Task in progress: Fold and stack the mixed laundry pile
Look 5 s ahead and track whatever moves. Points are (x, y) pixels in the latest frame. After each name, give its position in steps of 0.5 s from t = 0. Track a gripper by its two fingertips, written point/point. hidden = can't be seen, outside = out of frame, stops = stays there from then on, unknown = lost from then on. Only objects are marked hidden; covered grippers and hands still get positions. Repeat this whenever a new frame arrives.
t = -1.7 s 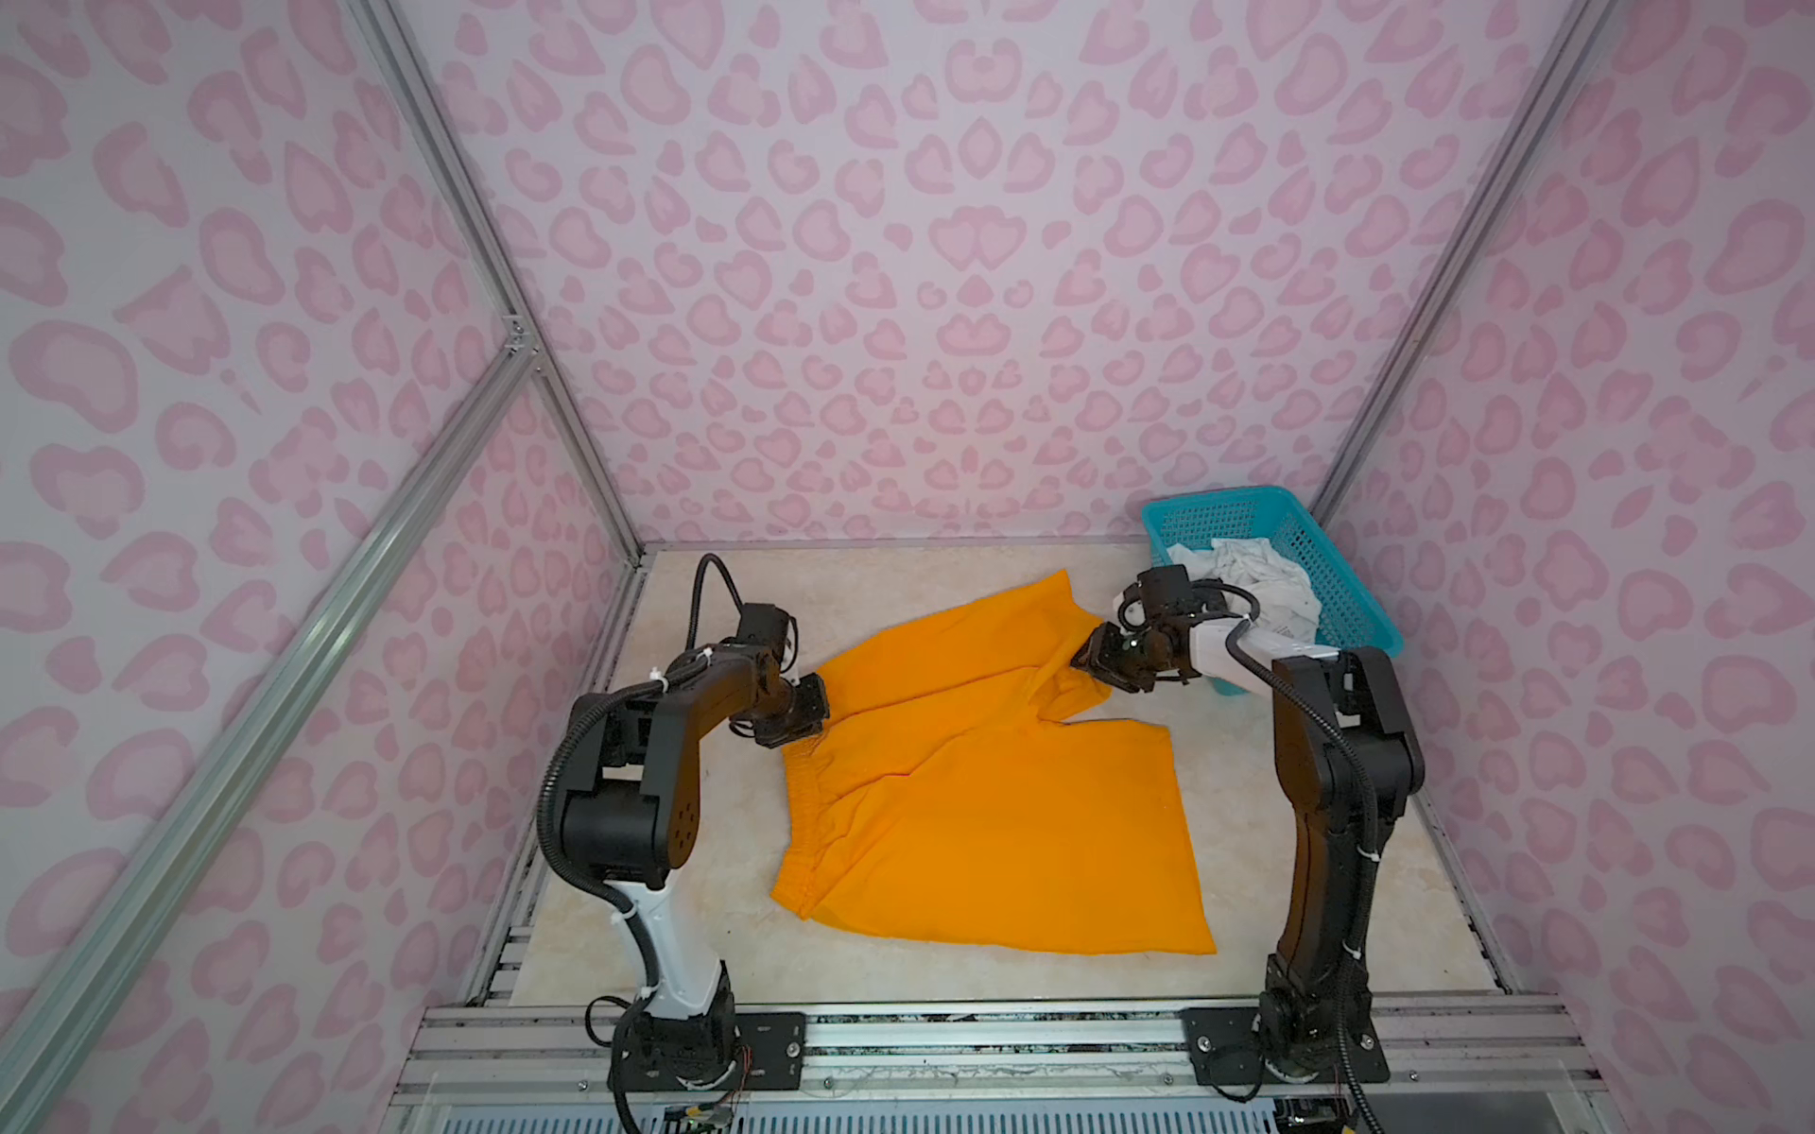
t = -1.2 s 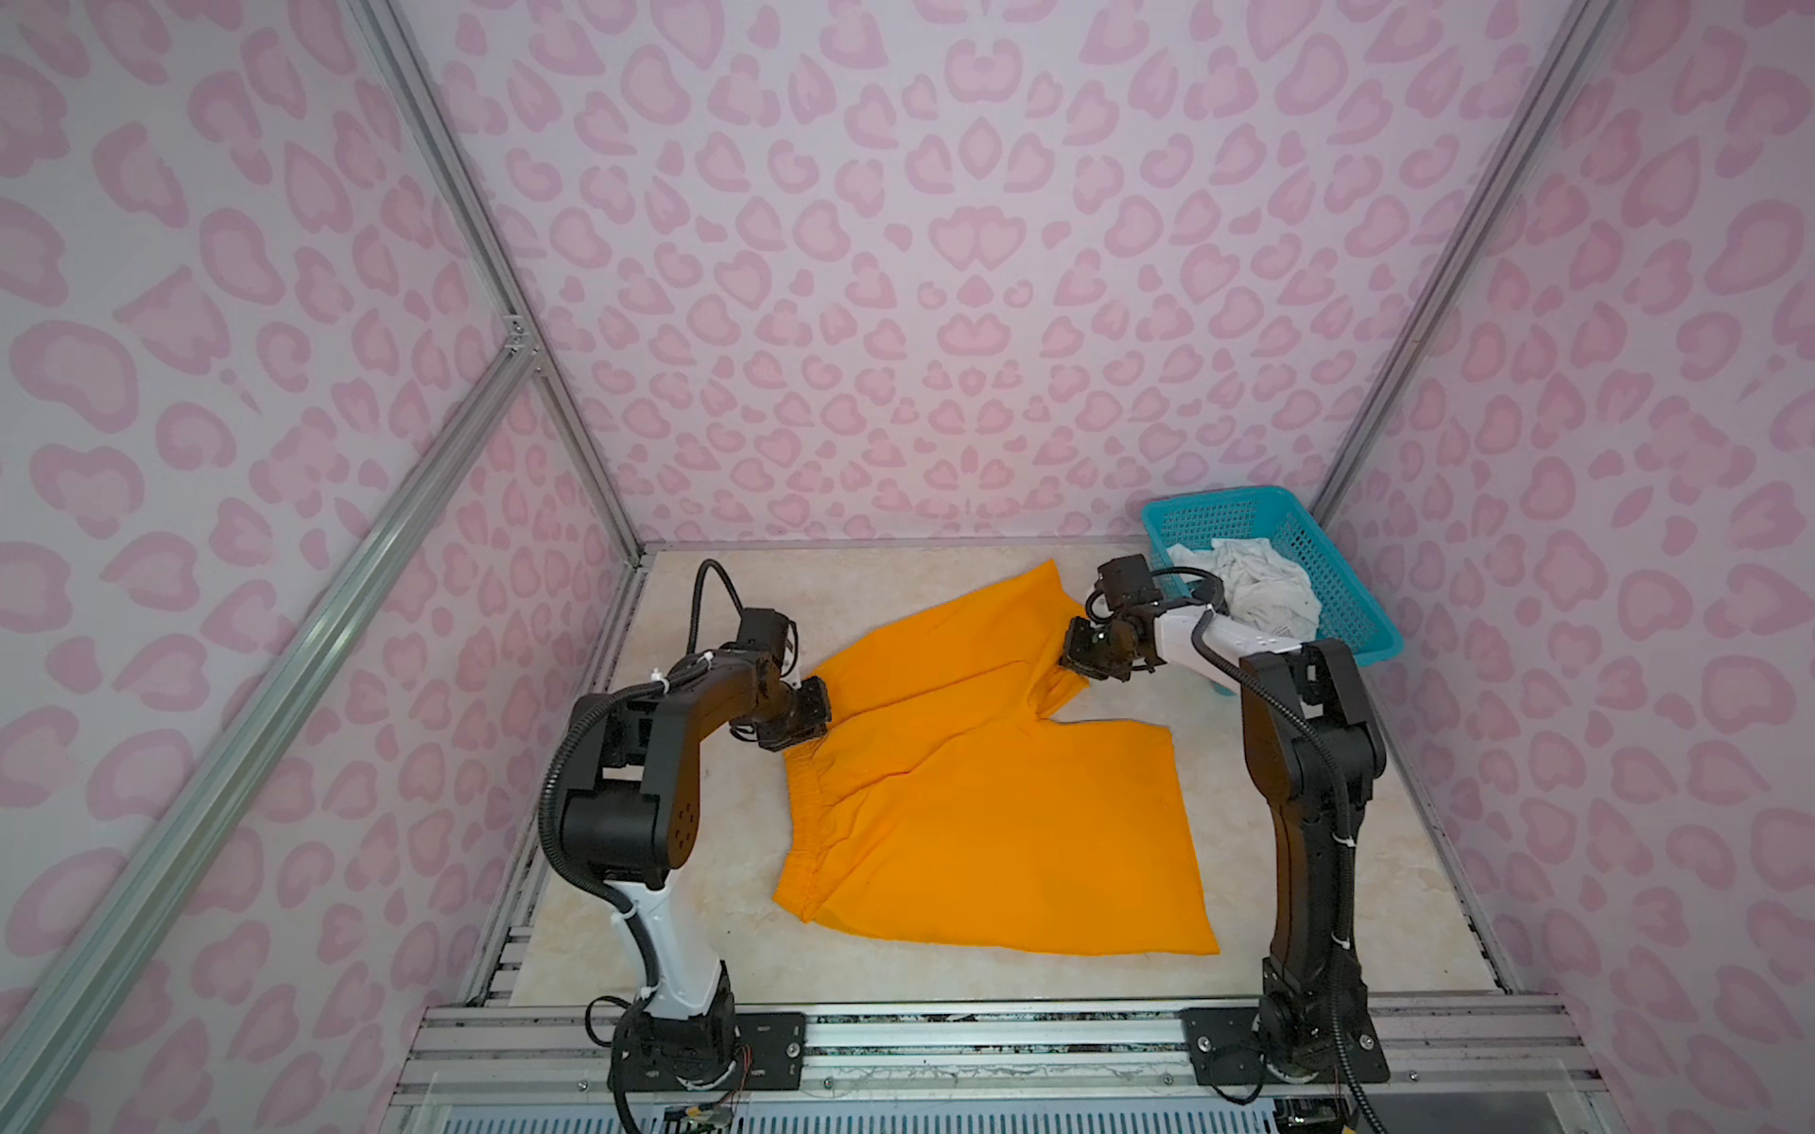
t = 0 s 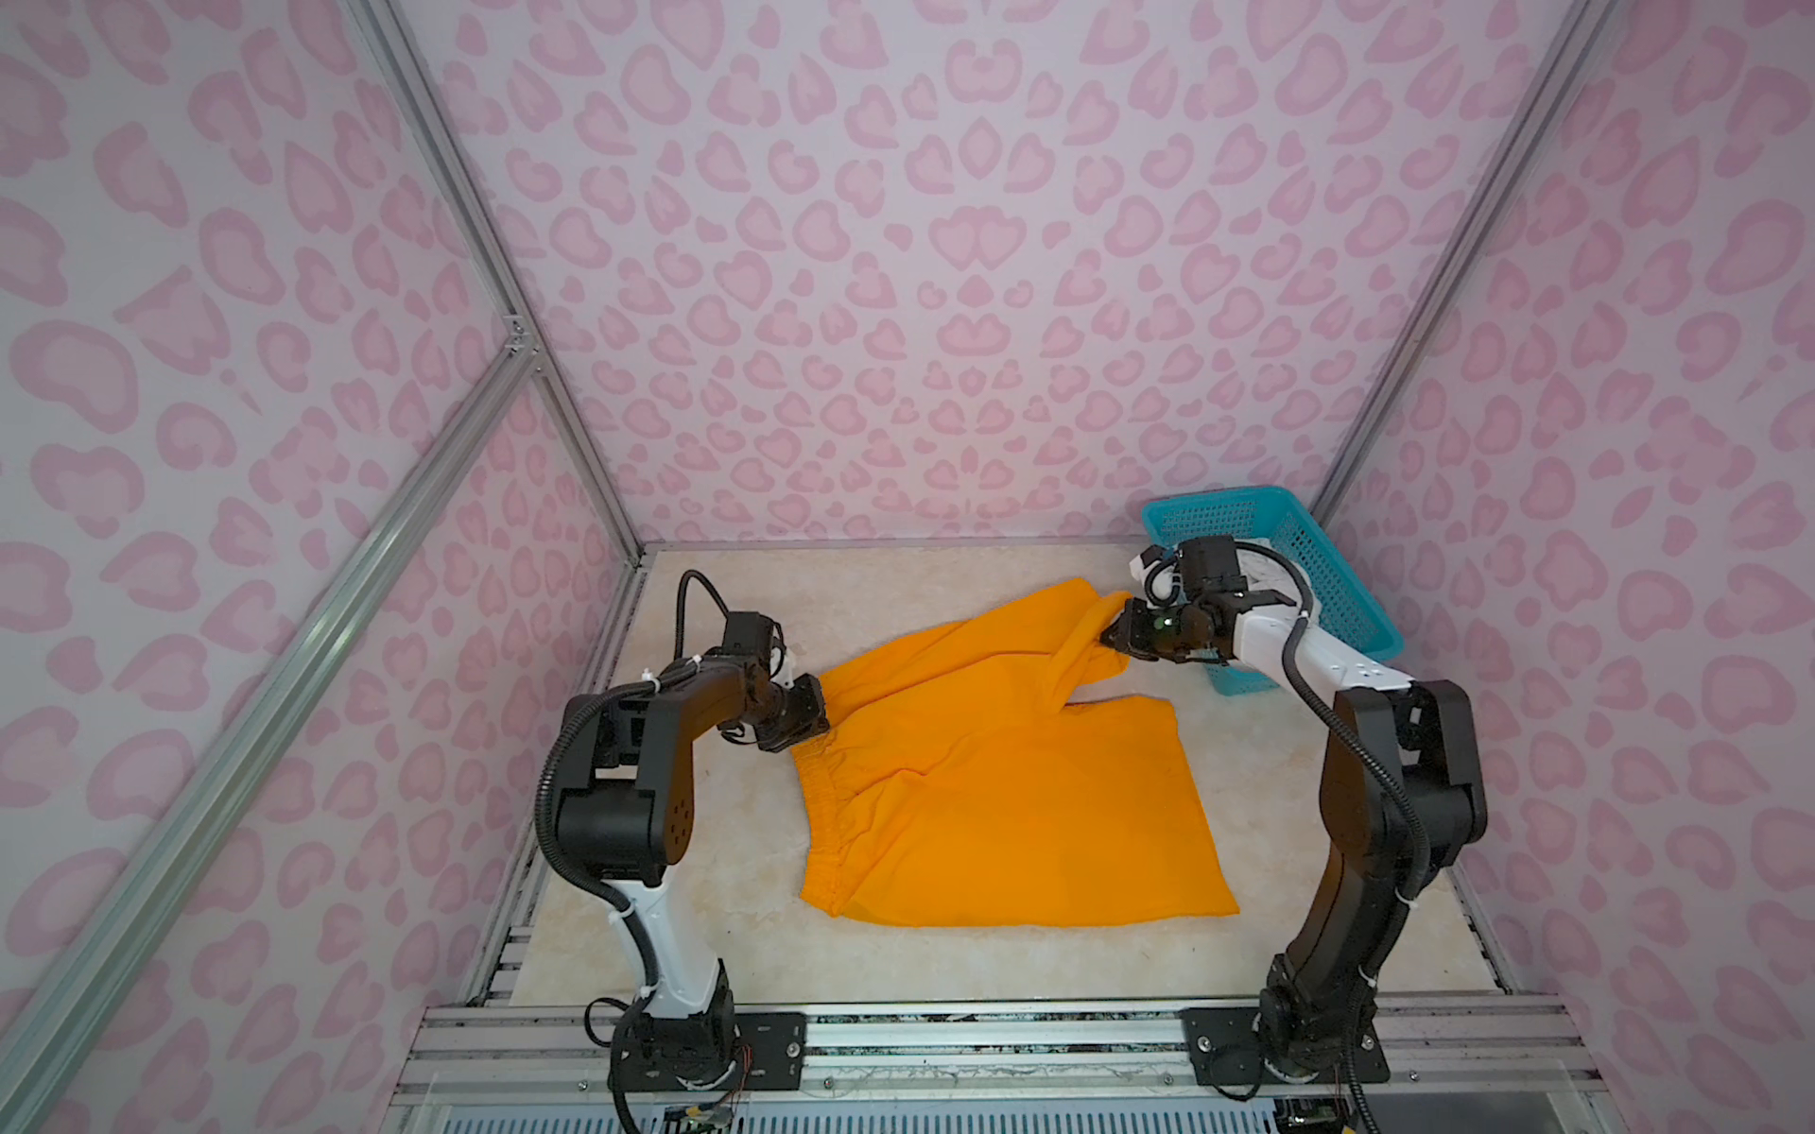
orange shorts: (1007, 777) (1012, 773) (1014, 771) (1008, 769) (996, 764) (984, 756) (975, 754) (971, 759) (972, 764) (973, 765) (965, 752)
robot's left gripper: (827, 726)/(827, 725) (828, 725)/(829, 724) (827, 726)/(827, 726) (819, 722)/(819, 721) (814, 706)/(814, 706) (811, 696)/(811, 695) (810, 669)/(810, 669) stops
robot's right gripper: (1103, 637)/(1103, 637) (1118, 635)/(1119, 636) (1123, 635)/(1124, 636) (1103, 638)/(1116, 642) (1094, 644)/(1105, 646) (1102, 643)/(1113, 646) (1105, 671)/(1109, 673) (1126, 709)/(1126, 709) (1142, 701)/(1151, 703) (1078, 675)/(1094, 677) (1048, 636)/(1062, 640)

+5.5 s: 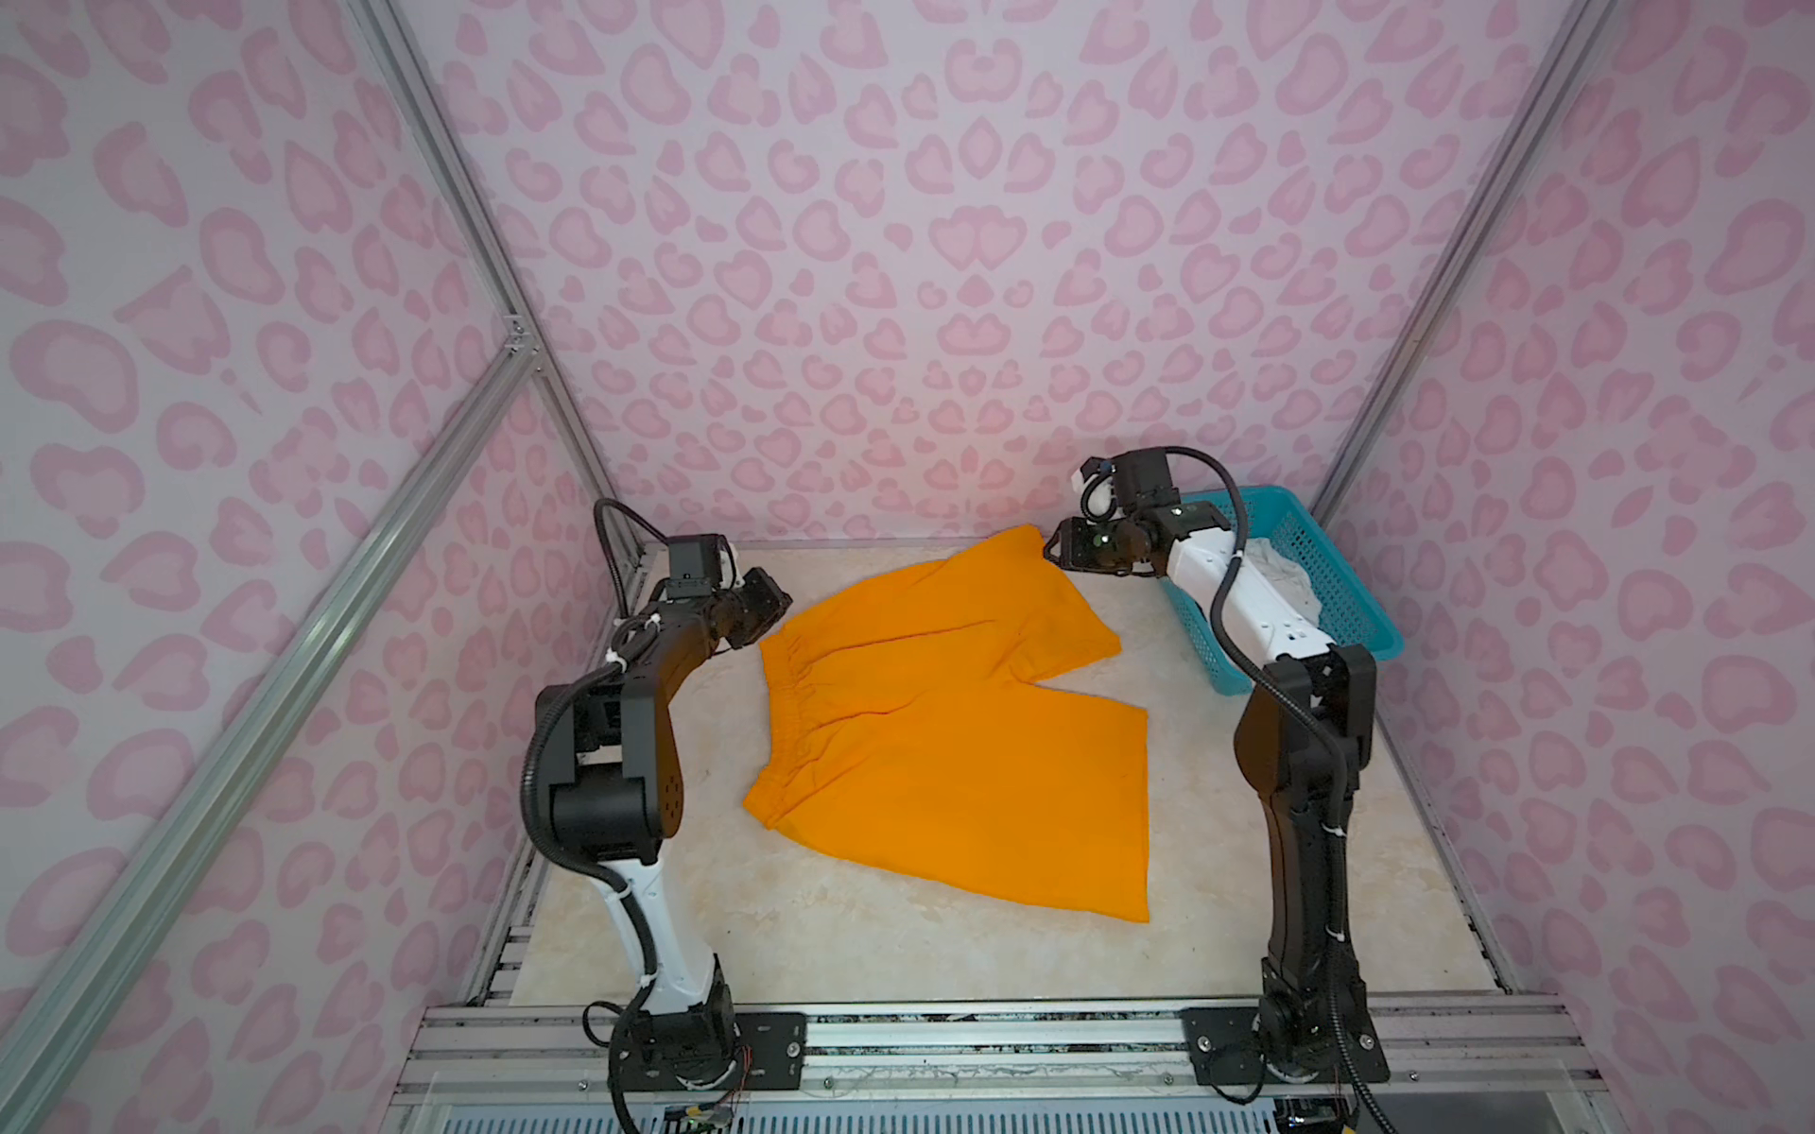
robot's left gripper: (788, 604)/(793, 599) (740, 721)/(781, 697) (741, 826)/(782, 799) (750, 816)/(780, 795) (753, 819)/(774, 804) (763, 809)/(766, 807) (775, 819)/(777, 817) (791, 829)/(794, 828) (806, 843)/(809, 841) (790, 788)/(792, 786) (786, 772)/(787, 770)
robot's right gripper: (1046, 552)/(1067, 554) (1123, 741)/(1158, 744) (1141, 879)/(1182, 891) (1113, 893)/(1151, 909) (1111, 900)/(1145, 916) (1125, 907)/(1139, 913) (1136, 849)/(1137, 849) (1193, 793)/(1194, 793) (1223, 721)/(1223, 721) (1106, 546)/(1106, 546) (1092, 617)/(1122, 612)

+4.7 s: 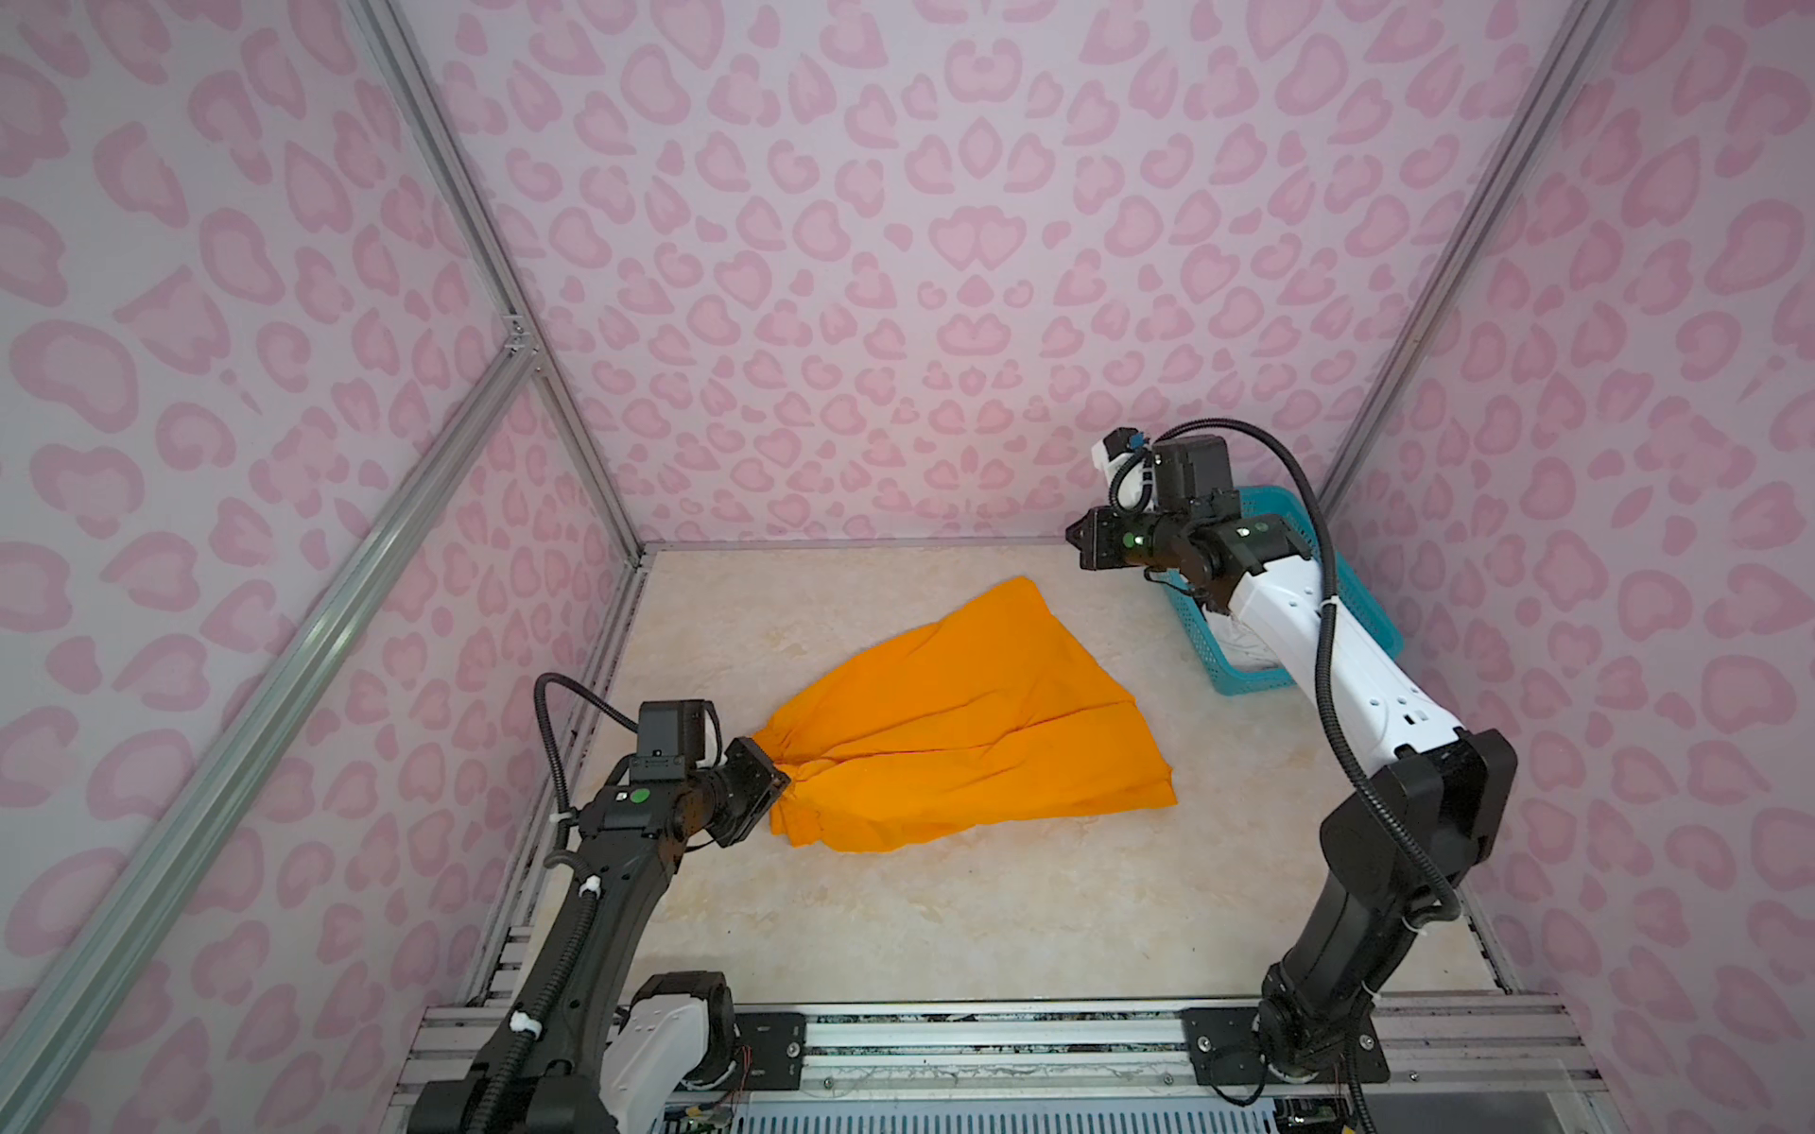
orange shorts: (973, 731) (973, 731) (973, 731) (969, 729) (967, 729) (970, 729) (973, 729) (973, 729) (973, 729) (982, 721) (998, 705)
robot's right gripper: (1067, 532)/(1068, 532) (1155, 719)/(1192, 722) (1121, 759)/(1155, 777) (1117, 769)/(1149, 790) (1117, 751)/(1143, 777) (1124, 735)/(1146, 760) (1119, 701)/(1138, 720) (1134, 747)/(1160, 764) (1145, 753)/(1147, 754) (1173, 712)/(1174, 712) (1206, 604)/(1207, 604)

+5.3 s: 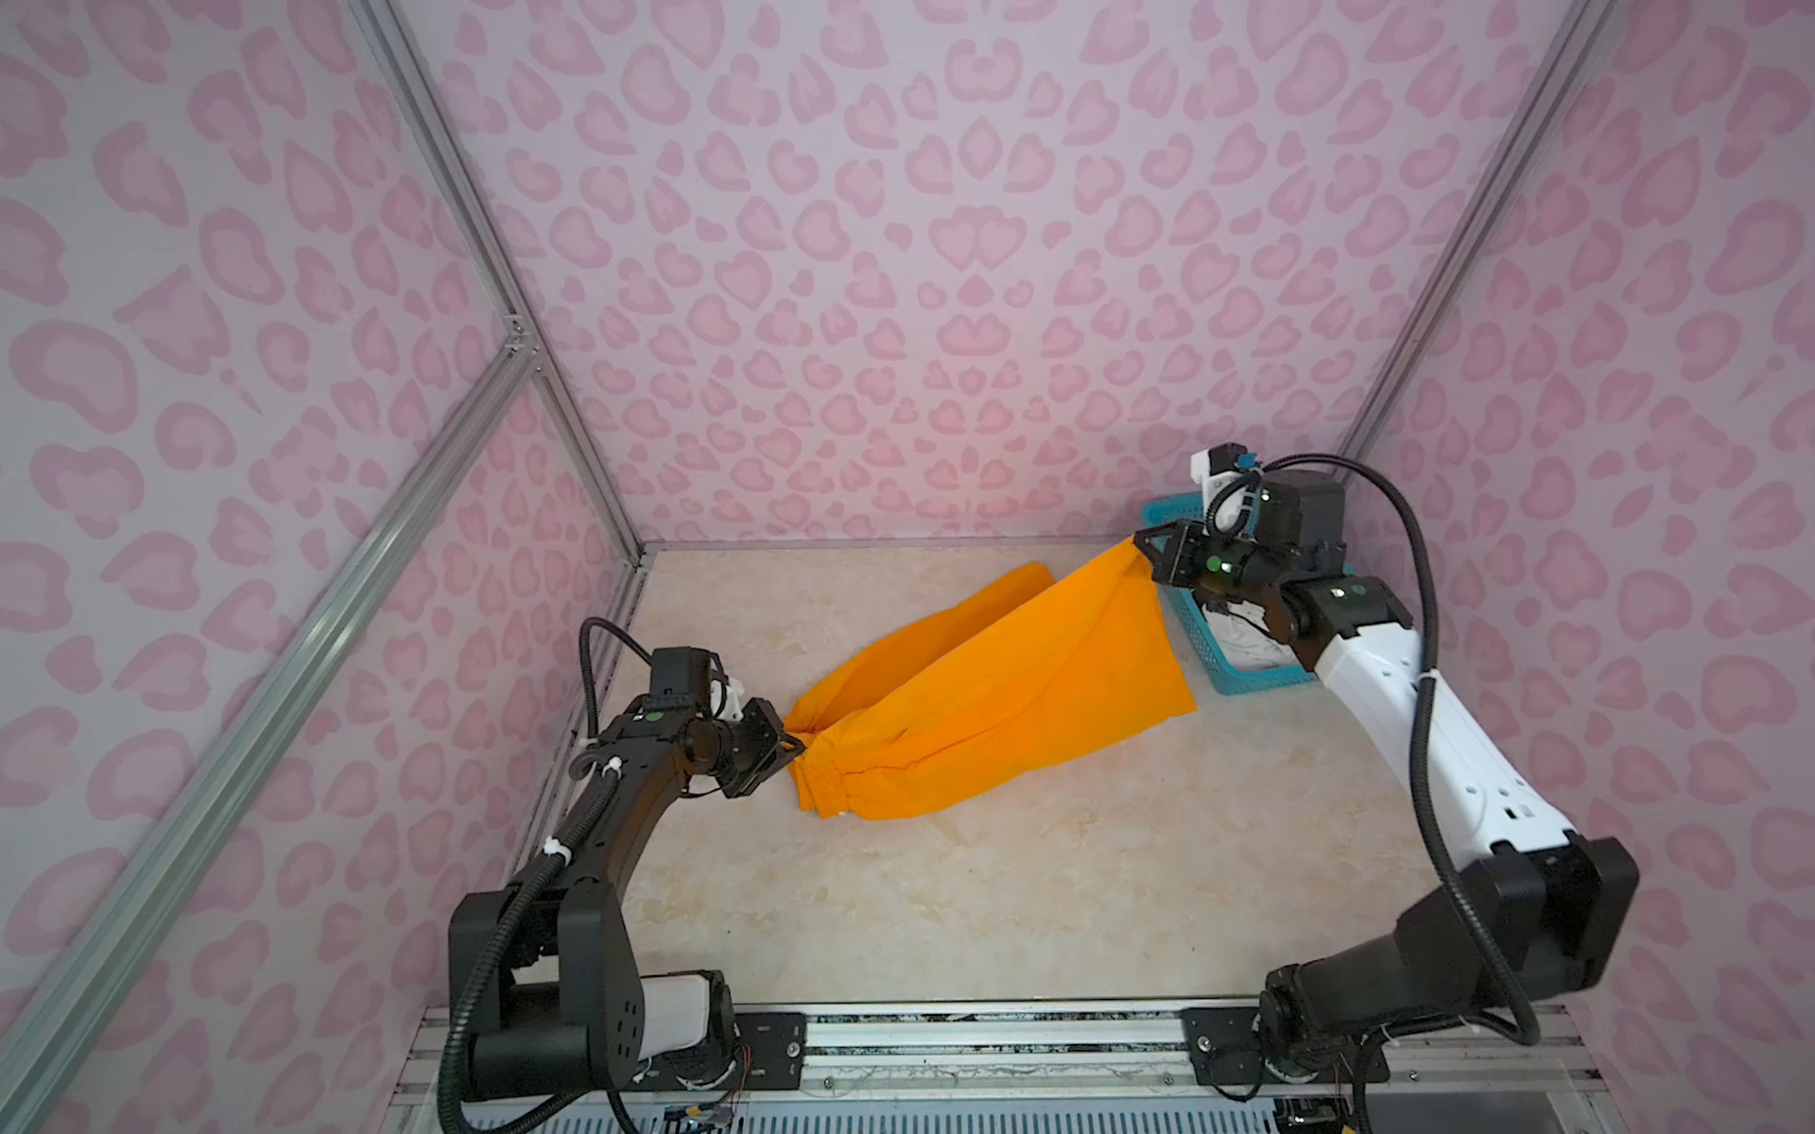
orange shorts: (1004, 686) (977, 684) (963, 674) (955, 673) (953, 677) (970, 703) (1007, 766) (1021, 797) stops
robot's left gripper: (800, 749)/(801, 748) (791, 727)/(792, 725) (787, 686)/(789, 681) (770, 651)/(776, 627) (744, 706)/(768, 681) (813, 740)/(819, 736) (828, 847)/(831, 845) (781, 838)/(823, 818) (807, 832)/(846, 819) (840, 838)/(844, 837) (834, 833)/(836, 832)
robot's right gripper: (1138, 537)/(1138, 537) (1059, 546)/(1059, 546) (1072, 561)/(1095, 568) (1011, 644)/(1033, 645) (1000, 679)/(1021, 679) (1016, 720)/(1036, 720) (1063, 778)/(1086, 777) (1028, 751)/(1059, 740) (950, 739)/(973, 715) (961, 740)/(968, 731) (949, 733)/(967, 706)

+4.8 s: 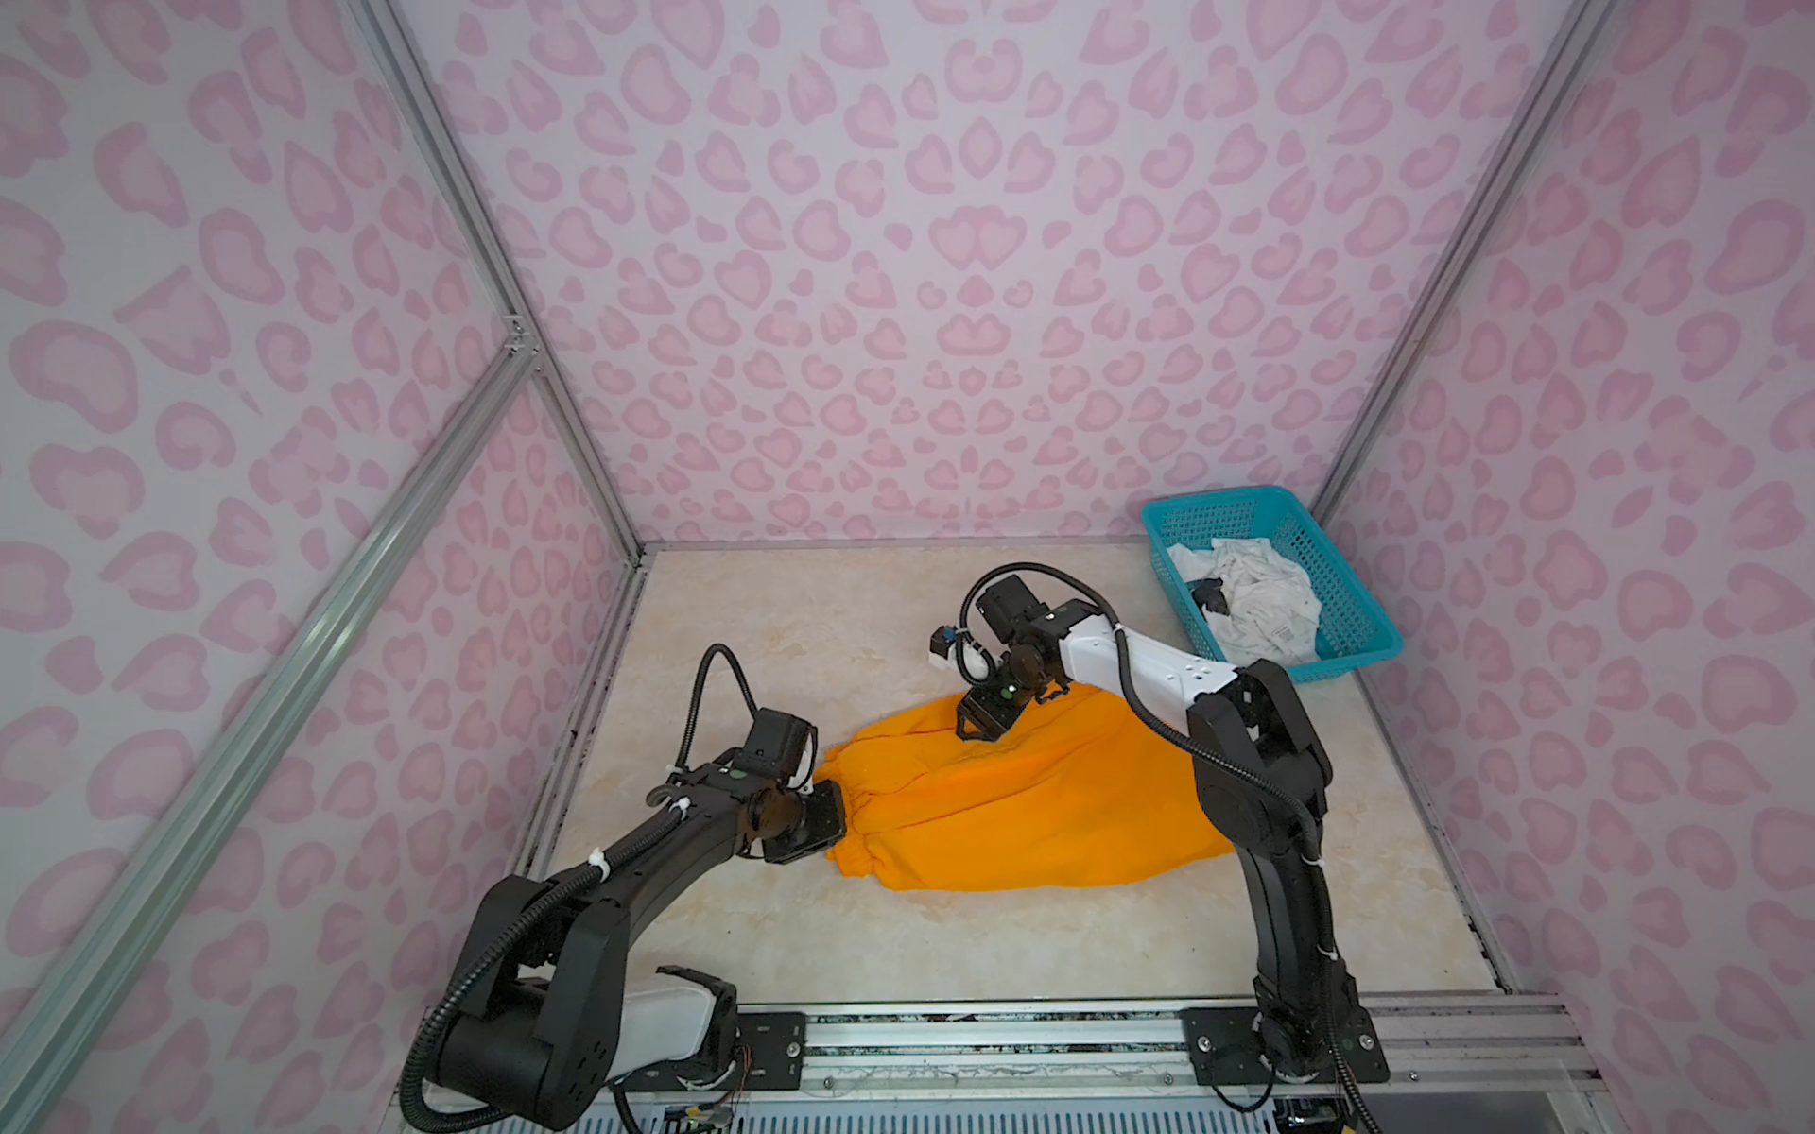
orange shorts: (1032, 794) (1028, 796) (1025, 789) (1024, 778) (1023, 773) (1021, 771) (1011, 765) (1003, 761) stops
robot's left gripper: (839, 834)/(841, 833) (829, 834)/(832, 833) (825, 835)/(828, 834) (814, 829)/(835, 821) (786, 743)/(834, 727) (817, 753)/(847, 744) (820, 736)/(830, 732) (773, 737)/(809, 719) (784, 833)/(821, 808) (818, 855)/(846, 824) (822, 834)/(836, 816)
robot's right gripper: (960, 734)/(980, 708) (948, 755)/(961, 733) (955, 702)/(955, 702) (953, 700)/(959, 693) (1031, 634)/(1058, 624) (1105, 680)/(1133, 679) (1130, 699)/(1159, 701) (1044, 692)/(1074, 685) (1005, 729)/(1032, 721) stops

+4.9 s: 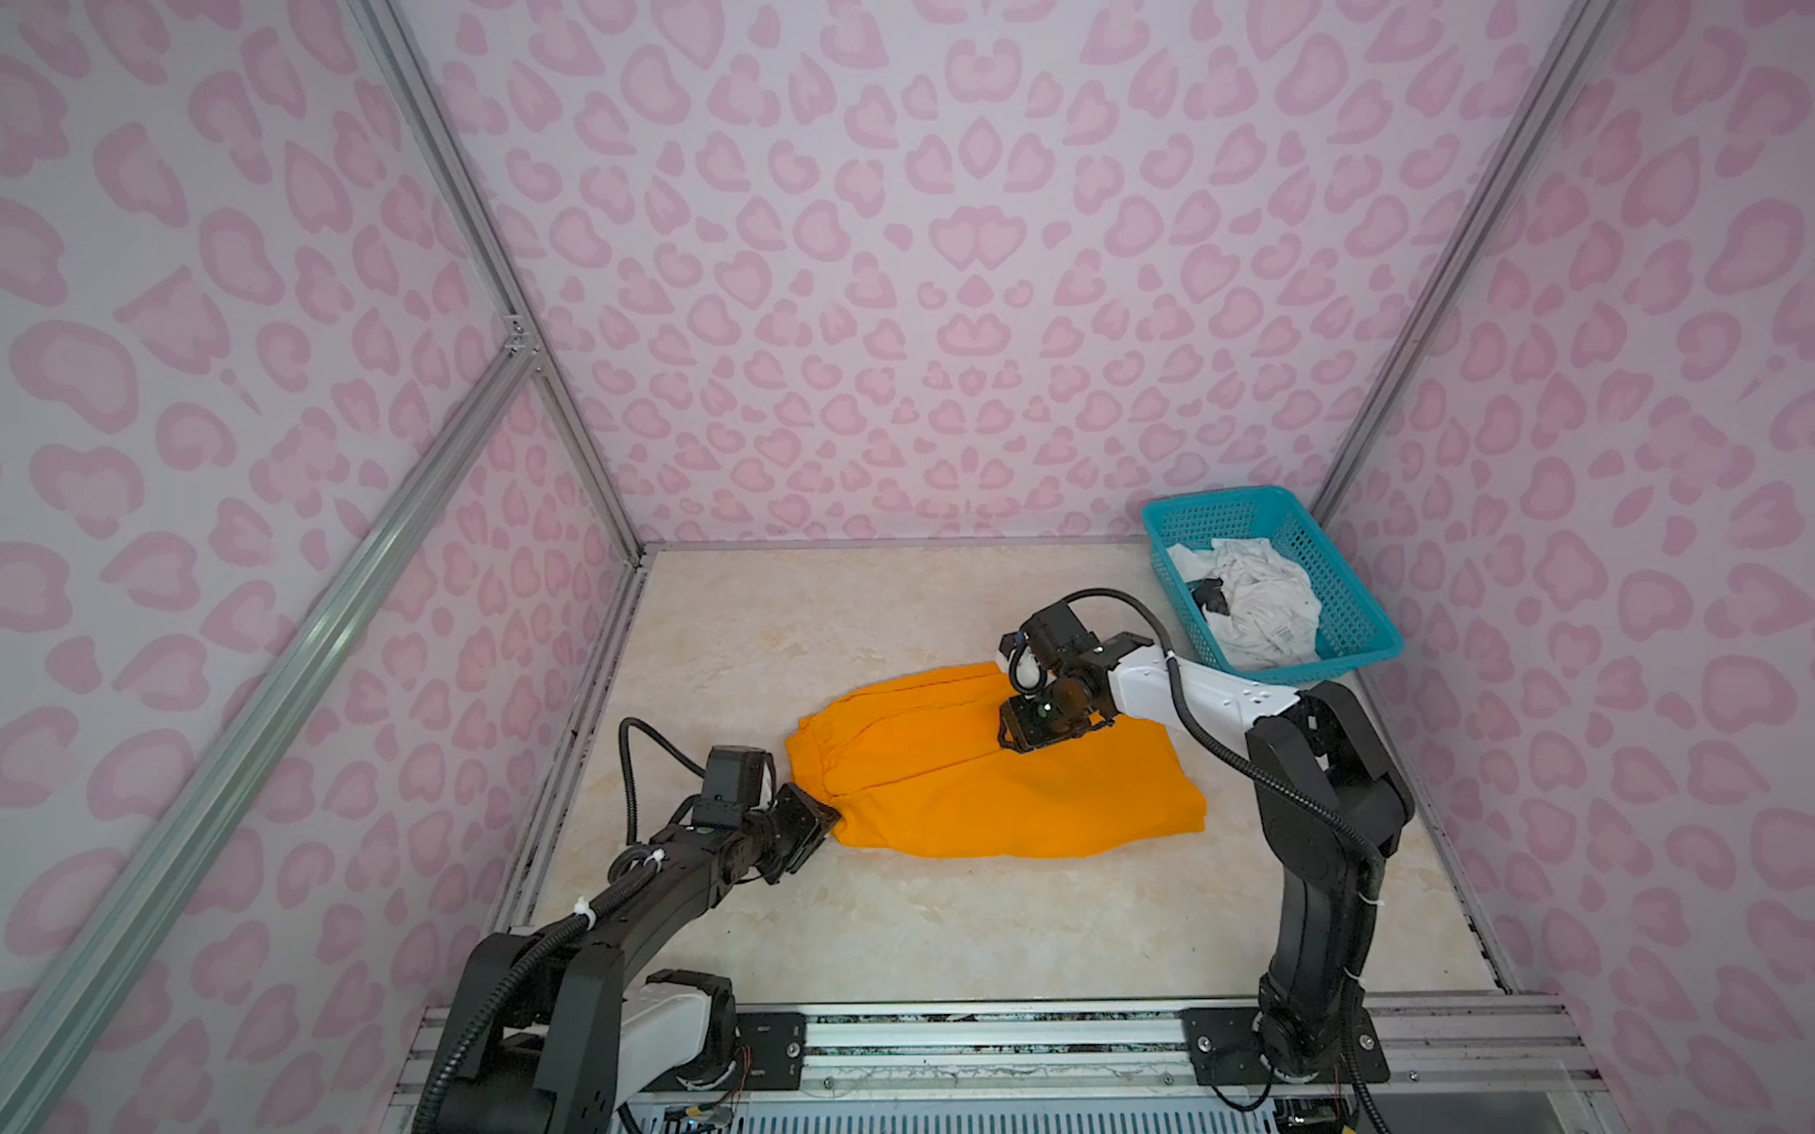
orange shorts: (995, 763) (984, 760) (976, 758) (969, 757) (995, 761) (1029, 765) (1032, 768) (1046, 782) (1064, 794) (1078, 796) (1080, 790)
robot's left gripper: (824, 835)/(838, 816) (818, 800)/(819, 798) (797, 757)/(801, 755) (809, 722)/(813, 722) (876, 731)/(880, 732) (893, 728)/(897, 730) (933, 702)/(937, 704) (1001, 734)/(1004, 737) (1062, 751)/(1065, 754) (1097, 751)/(1114, 769) (1047, 704)/(1087, 723)
robot's right gripper: (1000, 741)/(1026, 733) (1010, 745)/(1036, 737) (970, 755)/(986, 751) (896, 767)/(904, 767) (896, 765)/(903, 765) (958, 736)/(964, 735) (967, 789)/(973, 789) (1052, 748)/(1059, 750) (1128, 793)/(1134, 795) (1138, 787)/(1143, 788) (1182, 739)/(1207, 746)

